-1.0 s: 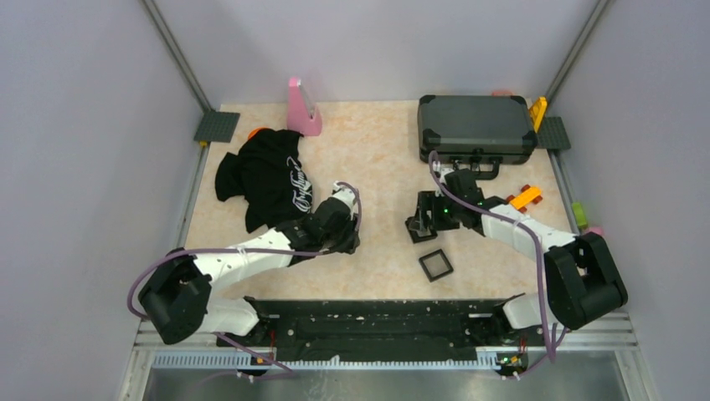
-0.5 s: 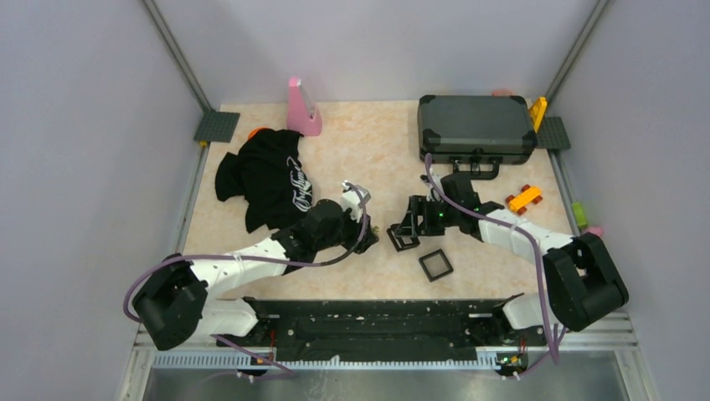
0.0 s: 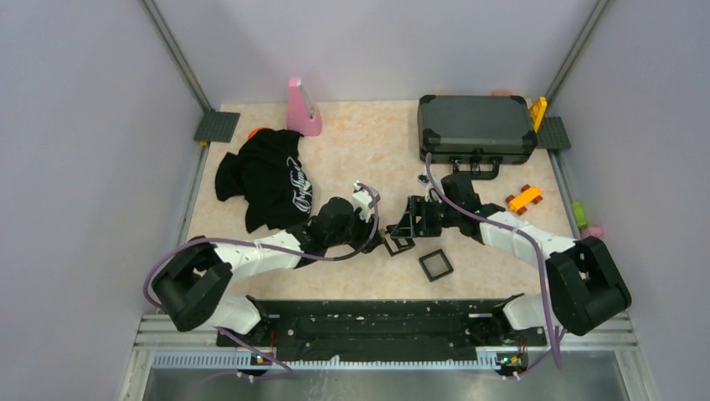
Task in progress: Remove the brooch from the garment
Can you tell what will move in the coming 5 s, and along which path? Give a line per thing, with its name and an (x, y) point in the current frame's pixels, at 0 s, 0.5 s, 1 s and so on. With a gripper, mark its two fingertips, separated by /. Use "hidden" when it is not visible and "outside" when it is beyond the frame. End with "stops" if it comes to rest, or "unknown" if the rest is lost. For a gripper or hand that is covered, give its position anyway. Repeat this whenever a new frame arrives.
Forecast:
small gold brooch: (383, 233) (379, 234) (376, 236) (374, 236) (375, 236) hidden hidden hidden hidden (392, 235) (419, 214)
small black square box: (398, 240) (393, 244) (387, 247) (384, 248) (383, 247) (383, 247) (383, 247) (384, 247) (385, 247) (393, 240) (420, 215)
robot's left gripper: (374, 234)/(383, 240) (368, 241)/(378, 247) (364, 235)/(373, 243) (362, 239)/(370, 249) (365, 237)/(373, 247) (372, 238)/(379, 249) (377, 242)/(384, 253) (377, 239)/(385, 251) (375, 240)/(385, 254) (372, 232)/(388, 252) (348, 226)/(370, 243)
robot's right gripper: (392, 235)/(406, 235) (389, 236)/(401, 237) (384, 237)/(395, 239) (382, 234)/(392, 237) (382, 235)/(392, 238) (381, 235)/(392, 238) (382, 235)/(392, 238) (382, 234)/(392, 237) (382, 235)/(393, 239) (389, 230)/(401, 235) (415, 205)/(431, 210)

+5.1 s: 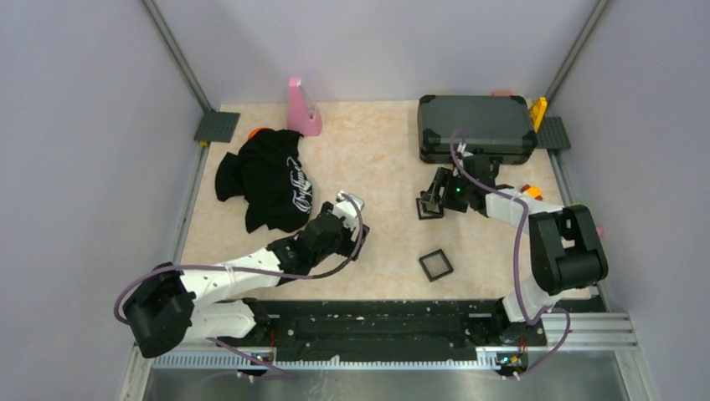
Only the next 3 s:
small gold brooch: (429, 206) (451, 199) stops
small black square box: (429, 207) (451, 198) stops
robot's left gripper: (340, 224)/(364, 239) (314, 215)/(341, 222) (290, 204)/(321, 205) (235, 208)/(265, 196) (233, 206)/(260, 196) (239, 194)/(263, 189) (239, 194)/(269, 188)
robot's right gripper: (424, 200)/(441, 205) (445, 192)/(464, 198) (449, 174)/(478, 181) (473, 193)/(506, 197) (472, 196)/(501, 197) (470, 191)/(502, 191) (469, 190)/(500, 189)

